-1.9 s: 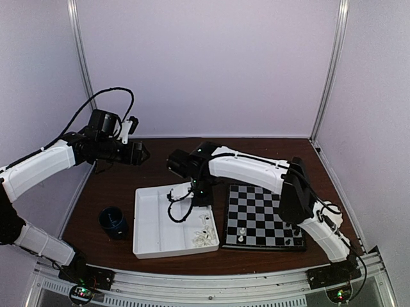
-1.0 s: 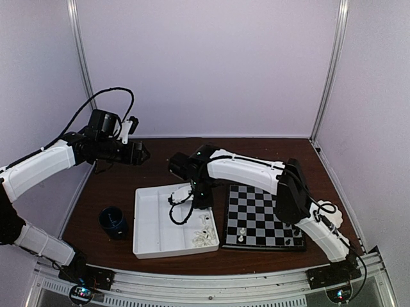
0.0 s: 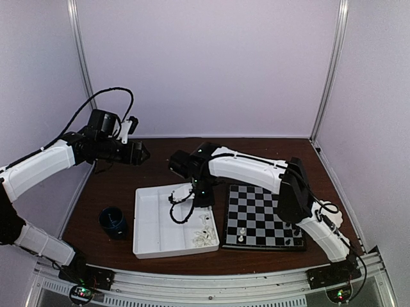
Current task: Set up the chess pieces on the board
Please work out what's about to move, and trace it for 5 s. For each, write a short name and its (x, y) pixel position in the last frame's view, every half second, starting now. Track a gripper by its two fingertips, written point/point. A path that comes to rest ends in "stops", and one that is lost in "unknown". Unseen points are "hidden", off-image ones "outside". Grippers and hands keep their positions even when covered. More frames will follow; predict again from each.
white pawn: (205, 209) (205, 209) hidden hidden hidden hidden (239, 220) (242, 223) stops
robot's right gripper: (205, 203)/(205, 202) (207, 204)/(206, 199) (207, 209)/(206, 204) (207, 207)/(206, 206) (211, 195)/(211, 194) (242, 208)/(242, 208) (239, 218)/(239, 217) (242, 220)/(242, 220) (243, 222)/(243, 218) (211, 214)/(210, 209) (204, 236)/(203, 230)

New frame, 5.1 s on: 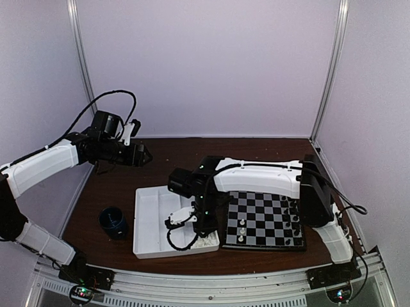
white chess piece: (203, 239) (203, 239) (203, 239) (203, 239) (203, 239) hidden hidden hidden (231, 224) (232, 230) (232, 230)
robot's right gripper: (204, 236)/(203, 230) (202, 238)/(201, 232) (202, 239)/(201, 232) (202, 240)/(201, 233) (202, 240)/(201, 232) (202, 242)/(201, 236) (203, 236)/(203, 235) (227, 228)/(227, 227) (234, 224)/(234, 224) (232, 230)/(232, 229) (232, 230)/(232, 228)

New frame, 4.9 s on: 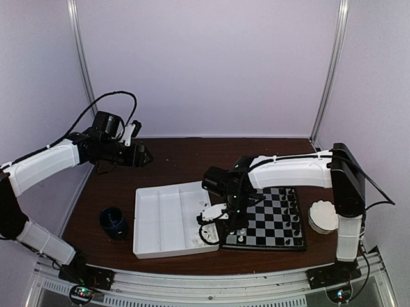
white pawn: (196, 240) (196, 240) (196, 240) (196, 240) (196, 240) (196, 240) (196, 240) (198, 236) (205, 223) (234, 208) (242, 208)
robot's right gripper: (232, 230)/(232, 228) (233, 229)/(233, 228) (233, 228)/(233, 227) (228, 223)/(228, 216) (197, 232)/(196, 224) (195, 240)/(193, 232) (194, 239)/(194, 238) (195, 242)/(195, 239) (197, 233)/(197, 232) (236, 205)/(236, 204) (243, 205)/(243, 205)

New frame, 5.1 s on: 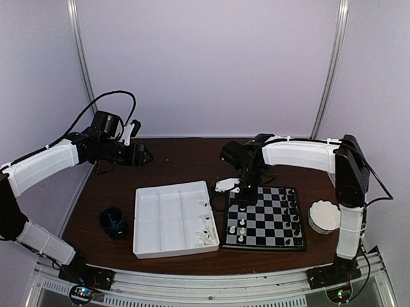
white bishop: (199, 235) (199, 235) (199, 235) (199, 235) (199, 235) (199, 235) hidden (200, 231) (202, 181) (200, 152) (198, 148)
robot's left gripper: (138, 158)/(153, 159) (138, 158)/(153, 159) (138, 158)/(153, 159) (138, 158)/(153, 159) (138, 158)/(153, 159) (138, 158)/(153, 159) (139, 158)/(153, 159) (139, 158)/(154, 159) (150, 152)/(162, 156) (193, 162)/(203, 170) (203, 148)/(208, 152)
robot's right gripper: (243, 206)/(243, 206) (242, 210)/(242, 209) (243, 214)/(243, 211) (235, 197)/(235, 191) (207, 220)/(206, 214) (201, 234)/(200, 227) (199, 239)/(199, 233) (198, 233)/(198, 231) (194, 176)/(195, 174) (196, 140)/(196, 140) (192, 139)/(193, 138)

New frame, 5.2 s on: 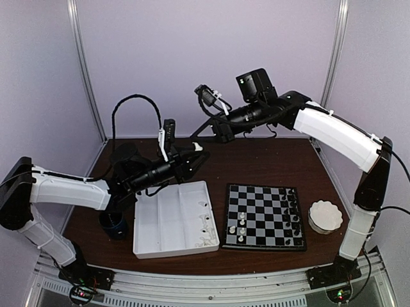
white bishop: (197, 147) (198, 148) (198, 155) (200, 165) (201, 170) (201, 171) (201, 171) (216, 177) (236, 190) (233, 201) (232, 204)
robot's left gripper: (204, 149)/(209, 153) (206, 147)/(208, 149) (209, 159)/(210, 160) (205, 176)/(206, 178) (208, 177)/(209, 179) (210, 176)/(210, 178) (209, 176)/(210, 179) (191, 160)/(200, 178) (161, 143)/(174, 148) (148, 145)/(162, 149) (148, 145)/(162, 149)
robot's right gripper: (192, 139)/(193, 138) (193, 141)/(194, 140) (217, 133)/(218, 129) (223, 165)/(223, 159) (208, 170)/(209, 165) (202, 173)/(203, 169) (202, 170)/(202, 169) (221, 160)/(222, 159) (239, 184)/(239, 182) (230, 201)/(230, 199) (232, 204)/(232, 202)

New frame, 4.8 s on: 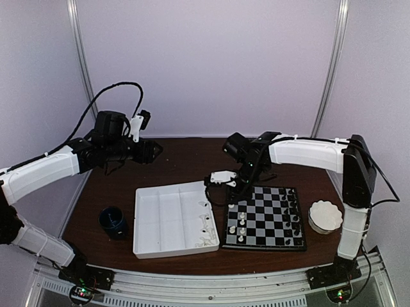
robot's left gripper: (148, 145)/(162, 149) (148, 146)/(162, 150) (148, 147)/(162, 152) (148, 147)/(162, 152) (148, 147)/(162, 152) (148, 147)/(162, 152) (151, 149)/(164, 153) (184, 170)/(193, 176) (191, 194)/(192, 205) (200, 214)/(197, 224) (204, 215)/(202, 222)
robot's right gripper: (231, 203)/(231, 201) (233, 202)/(233, 201) (232, 201)/(233, 199) (233, 201)/(233, 199) (233, 203)/(233, 201) (232, 204)/(233, 201) (236, 203)/(237, 198) (260, 187)/(262, 180) (263, 188)/(266, 181) stops

